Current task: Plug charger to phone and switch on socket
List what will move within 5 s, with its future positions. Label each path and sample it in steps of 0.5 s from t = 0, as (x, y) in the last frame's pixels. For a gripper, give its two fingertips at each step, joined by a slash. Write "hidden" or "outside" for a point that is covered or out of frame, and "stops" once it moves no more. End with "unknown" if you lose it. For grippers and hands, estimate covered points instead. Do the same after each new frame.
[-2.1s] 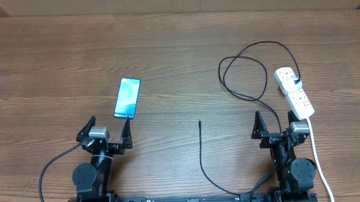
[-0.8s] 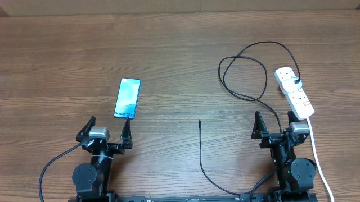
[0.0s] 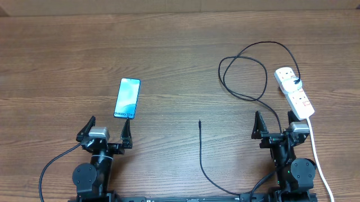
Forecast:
robot's left gripper: (96, 118)/(126, 119) (97, 119)/(126, 120) (89, 105)/(121, 106) (91, 89)/(120, 88) (99, 102)/(126, 98) (112, 102)/(138, 103) (112, 92)/(138, 93) (113, 96)/(139, 97) (114, 93)/(139, 94) (114, 97)/(139, 98) (115, 98)/(138, 99)

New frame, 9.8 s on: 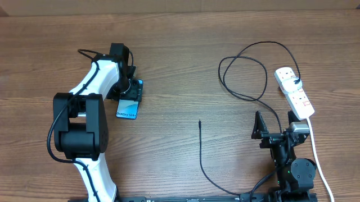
blue-screen smartphone: (130, 99) (130, 99) (130, 99) (130, 99) (130, 99) (130, 99) (130, 99) (130, 99) (130, 99) (131, 96) (132, 89)
robot's left gripper: (121, 99)/(139, 99) (120, 98)/(140, 99) (120, 98)/(140, 99) (120, 98)/(140, 99) (121, 98)/(139, 99) (122, 98)/(138, 99) (122, 98)/(138, 99) (122, 98)/(138, 99) (122, 98)/(137, 99) (122, 98)/(137, 99) (122, 90)/(137, 91)

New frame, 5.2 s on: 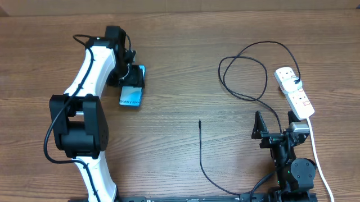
blue-screen smartphone: (133, 86) (157, 65) (161, 43) (162, 35) (159, 33) (155, 32) stops
robot's left gripper: (125, 85)/(140, 85) (152, 66)/(163, 62) (159, 48)/(163, 37) (162, 41)/(161, 25) (158, 41)/(156, 22) stops

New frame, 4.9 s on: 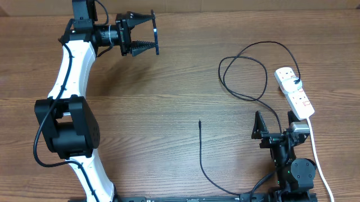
blue-screen smartphone: (155, 32) (155, 29) (154, 24) (152, 16) (151, 11) (153, 11) (157, 13) (158, 19) (156, 40) (170, 45) (181, 47)
robot's left gripper: (156, 41)/(154, 22) (155, 39)/(154, 20) (155, 35)/(153, 17) (152, 23)/(151, 6) (150, 17)/outside (152, 17)/outside (157, 19)/(156, 2) (158, 26)/(157, 8) (156, 49)/(159, 32) (168, 53)/(172, 37) (179, 57)/(184, 40)
robot's right gripper: (258, 112)/(288, 112) (256, 113)/(283, 113) (251, 105)/(278, 103) (217, 87)/(235, 84) (208, 97)/(217, 83) (204, 81)/(208, 63) (205, 76)/(206, 61) (200, 58)/(215, 59) (189, 61)/(209, 61) (173, 67)/(192, 63) (177, 64)/(195, 60)

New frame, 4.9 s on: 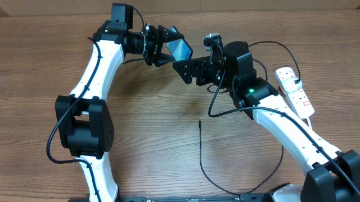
blue-screen smartphone: (179, 47) (190, 50) (191, 50) (190, 50) (189, 56) (191, 44) (202, 27) (193, 25) (185, 28) stops
robot's left gripper: (177, 56)/(182, 40) (186, 59)/(192, 43) (188, 59)/(194, 43) (188, 58)/(194, 42) (191, 63)/(200, 37) (188, 49)/(192, 25) (174, 36)/(176, 16) (172, 25)/(175, 6) (181, 27)/(183, 7) (183, 18)/(183, 15) (183, 17)/(183, 17)
robot's right gripper: (176, 65)/(194, 61) (180, 59)/(197, 57) (186, 57)/(194, 56) (195, 54)/(196, 54) (192, 56)/(192, 56) (201, 46)/(201, 46) (212, 31)/(212, 31) (202, 33)/(202, 33) (190, 34)/(190, 34) (189, 35)/(189, 35) (188, 29)/(187, 41)

